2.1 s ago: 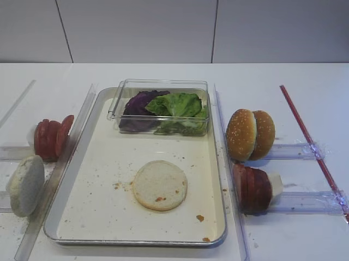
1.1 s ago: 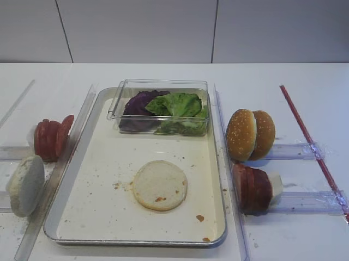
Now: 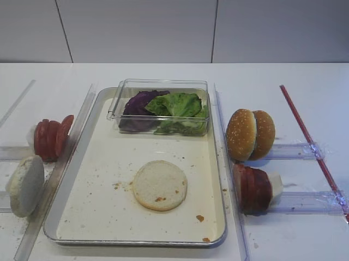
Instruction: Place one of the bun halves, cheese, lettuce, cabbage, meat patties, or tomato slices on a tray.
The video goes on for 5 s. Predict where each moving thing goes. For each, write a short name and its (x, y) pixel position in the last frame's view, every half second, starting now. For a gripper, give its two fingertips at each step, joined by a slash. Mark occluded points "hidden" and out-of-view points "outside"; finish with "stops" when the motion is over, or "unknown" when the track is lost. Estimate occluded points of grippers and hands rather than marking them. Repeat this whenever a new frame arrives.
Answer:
robot's right gripper: outside outside (287, 28)/(334, 29) (203, 57)/(242, 55) (180, 71)/(216, 69) (174, 86)/(208, 83) (169, 92)/(201, 90) (166, 101)/(197, 99) (164, 103)/(195, 101) (165, 104)/(197, 101) (163, 109)/(194, 107)

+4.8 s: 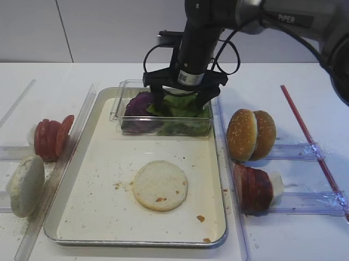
green lettuce leaf: (178, 107) (181, 107) (183, 108) (183, 106) (176, 94) (174, 83) (173, 72) (163, 113) (162, 147) (165, 154) (165, 163)
robot's right gripper: (164, 108)/(195, 106) (169, 111)/(191, 109) (180, 113)/(185, 113) (183, 112)/(186, 112) (178, 90)/(180, 89) (174, 66)/(177, 66) (176, 69)/(179, 69) (161, 109)/(164, 108) (166, 144)/(169, 144) (165, 152)/(168, 151) (161, 167)/(164, 166)

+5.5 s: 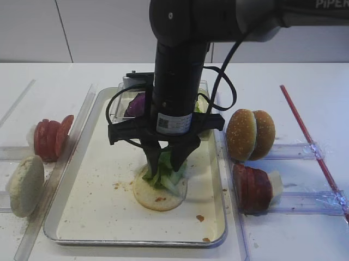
robot's right gripper: (151, 172)/(171, 167) (142, 173)/(176, 167) (138, 159)/(175, 155) (145, 138)/(182, 133) (184, 99)/(220, 99) (239, 56)/(276, 56) (311, 86)/outside outside outside outside outside

